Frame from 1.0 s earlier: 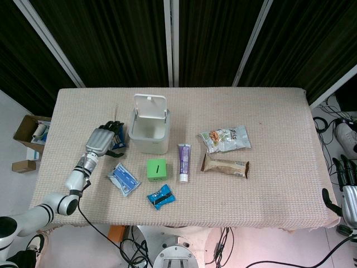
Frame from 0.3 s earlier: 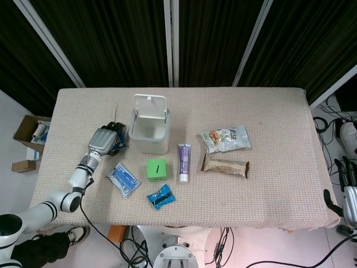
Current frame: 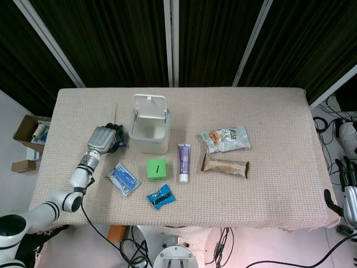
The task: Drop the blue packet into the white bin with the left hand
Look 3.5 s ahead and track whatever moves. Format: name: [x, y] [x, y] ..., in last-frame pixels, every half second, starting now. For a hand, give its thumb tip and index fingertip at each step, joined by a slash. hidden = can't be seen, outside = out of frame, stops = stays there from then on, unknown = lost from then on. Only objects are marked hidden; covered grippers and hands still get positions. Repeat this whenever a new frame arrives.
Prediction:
dark blue packet: [117, 137] [115, 135] [113, 130] [113, 113] [139, 119] [152, 126] [159, 131] [159, 133]
left robot hand: [118, 146]/[122, 131] [118, 142]/[120, 130] [115, 137]/[117, 126] [112, 124]/[114, 111] [136, 133]/[139, 117] [151, 137]/[153, 122] [143, 140]/[152, 108] [85, 167]/[87, 132]

